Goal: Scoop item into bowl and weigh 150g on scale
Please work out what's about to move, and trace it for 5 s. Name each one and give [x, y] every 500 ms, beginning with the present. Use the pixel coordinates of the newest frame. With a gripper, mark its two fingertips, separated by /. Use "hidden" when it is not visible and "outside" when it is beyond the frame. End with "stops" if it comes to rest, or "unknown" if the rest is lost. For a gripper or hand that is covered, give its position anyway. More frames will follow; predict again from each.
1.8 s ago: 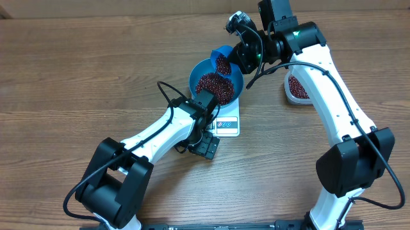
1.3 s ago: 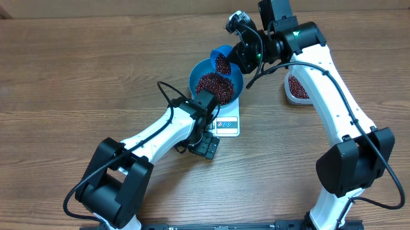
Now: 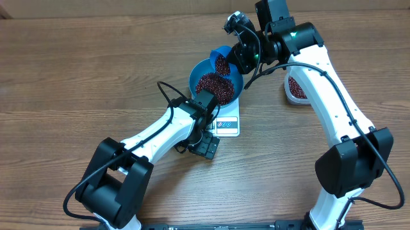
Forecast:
blue scoop: [223, 60] [223, 60] [222, 61] [222, 62] [223, 60] [225, 54] [228, 49] [278, 34] [290, 38] stops
robot's left gripper: [182, 145]/[210, 155] [182, 145]/[209, 155] [182, 145]/[209, 155] [182, 145]/[210, 155] [182, 145]/[209, 155] [182, 145]/[209, 155] [182, 145]/[209, 155] [182, 145]/[209, 155] [182, 145]/[209, 155] [181, 146]/[208, 156] [190, 122]/[219, 134]
robot's right gripper: [229, 59]/[229, 59] [229, 59]/[229, 59] [229, 60]/[229, 60] [229, 60]/[229, 60] [229, 60]/[229, 60] [228, 58]/[228, 58] [239, 44]/[239, 44] [295, 32]/[295, 32] [306, 35]/[306, 35] stops

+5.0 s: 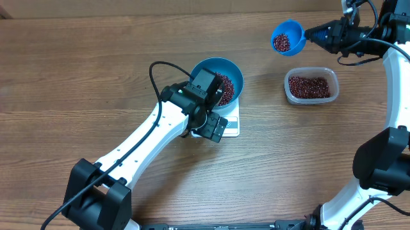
blue scoop: [290, 38] [290, 38] [320, 70] [321, 77] [322, 79] [321, 73] [304, 61] [247, 45] [219, 64] [218, 76] [222, 80]
robot's left gripper: [190, 122]/[219, 134] [192, 126]/[220, 137] [192, 126]/[220, 137] [192, 126]/[220, 137] [192, 125]/[220, 137] [192, 125]/[220, 137] [188, 126]/[217, 137] [151, 81]/[184, 81] [124, 80]/[158, 75] stops
robot's right gripper: [306, 35]/[306, 35] [306, 36]/[306, 36] [333, 65]/[333, 65] [334, 76]/[334, 76] [314, 68]/[314, 68] [320, 62]/[320, 62] [309, 47]/[309, 47] [245, 41]/[245, 41] [220, 62]/[220, 62] [215, 70]/[215, 70] [216, 73]/[216, 73]

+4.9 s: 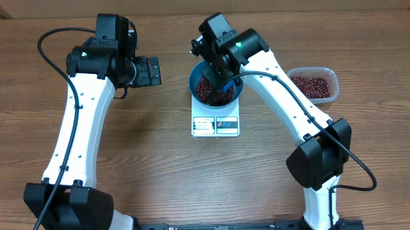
blue scoop: [222, 81] [220, 78] [221, 81] [219, 79] [216, 76] [214, 74] [224, 63] [261, 60] [299, 68] [308, 75] [318, 82]
robot's right gripper: [218, 75]/[218, 75] [216, 72]/[216, 72] [216, 76]/[216, 76] [217, 74]/[217, 74] [220, 69]/[220, 69] [219, 67]/[219, 67] [222, 57]/[222, 57] [270, 51]/[270, 51] [322, 66]/[322, 66] [331, 72]/[331, 72] [320, 77]/[320, 77]

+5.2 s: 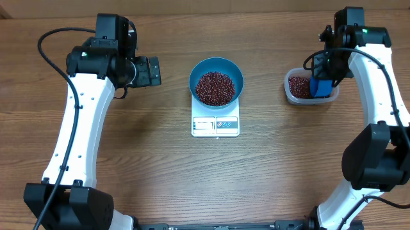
robot's left gripper: [124, 80]/[157, 75] [124, 80]/[157, 75] [124, 79]/[157, 75] [124, 80]/[157, 75] [128, 72]/[161, 66] [177, 131]/[197, 133] [188, 137]/[209, 144] [186, 138]/[210, 148] [187, 136]/[211, 148] [186, 131]/[211, 143] [186, 132]/[212, 145]
robot's right gripper: [320, 75]/[321, 75] [314, 74]/[328, 74] [306, 72]/[338, 72] [324, 50]/[358, 57] [329, 51]/[362, 60] stops

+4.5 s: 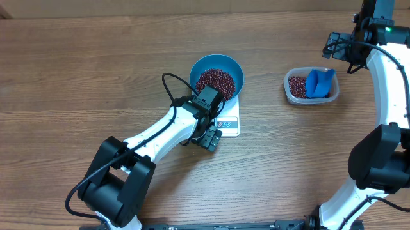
robot's left gripper: [186, 131]/[211, 143] [186, 132]/[211, 145] [196, 97]/[226, 111] [185, 63]/[219, 70] [192, 84]/[216, 84] [184, 99]/[205, 99] [178, 94]/[208, 94] [175, 85]/[208, 89] [188, 95]/[221, 107] [172, 76]/[205, 77] [143, 70]/[175, 66]

